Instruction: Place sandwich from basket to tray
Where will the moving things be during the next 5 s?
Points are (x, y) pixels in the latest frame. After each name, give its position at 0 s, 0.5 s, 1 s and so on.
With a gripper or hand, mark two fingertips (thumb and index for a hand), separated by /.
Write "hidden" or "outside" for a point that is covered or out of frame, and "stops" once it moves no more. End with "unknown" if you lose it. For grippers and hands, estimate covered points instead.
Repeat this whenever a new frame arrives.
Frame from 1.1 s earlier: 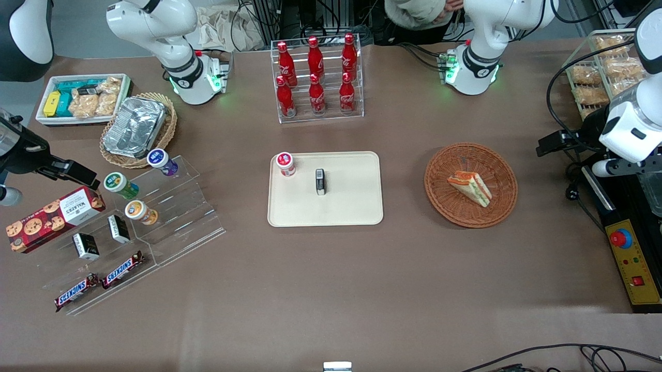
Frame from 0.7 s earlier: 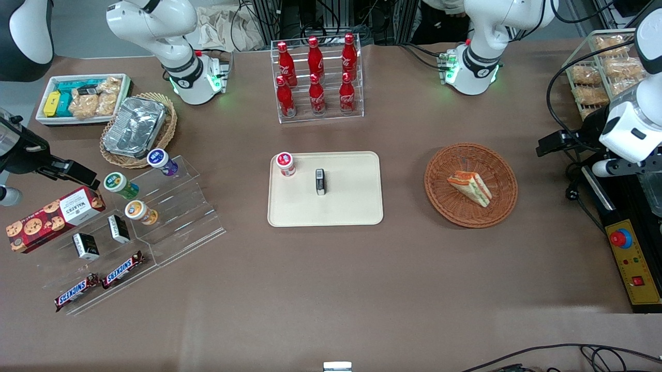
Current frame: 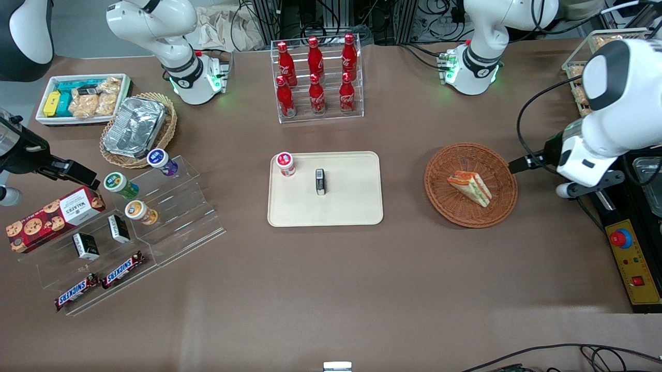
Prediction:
wrapped triangular sandwich: (471, 187) (471, 187) (471, 187) (471, 187) (471, 187) (471, 187) (471, 187) (474, 185) (491, 175) (502, 166) (483, 163)
human hand: outside outside outside outside outside outside outside outside (283, 8)/(281, 14) outside (314, 9)/(312, 18)
gripper: (513, 170)/(544, 160) (487, 179)/(511, 166) (477, 177)/(499, 161) (473, 183)/(493, 166) (475, 188)/(493, 169) (476, 191)/(493, 171) (466, 194)/(481, 173) (469, 188)/(477, 180) (497, 172)/(502, 169) (513, 155)/(518, 153) (486, 145)/(492, 146)

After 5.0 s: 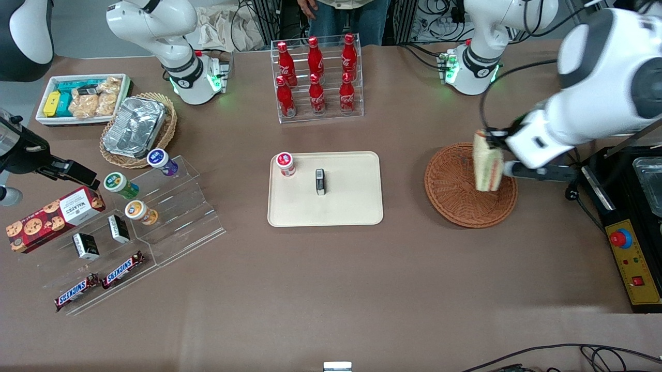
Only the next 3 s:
wrapped triangular sandwich: (487, 162) (414, 179) (377, 198) hidden (363, 200) stops
human hand: (316, 9)/(313, 18) (298, 10)/(296, 18) (305, 14)/(302, 22) (312, 15)/(309, 23) stops
gripper: (490, 146)/(496, 146) (419, 160)/(424, 161) (377, 180)/(382, 180) (364, 185)/(369, 186) (363, 189)/(378, 190) (422, 190)/(453, 190) (510, 177)/(547, 179)

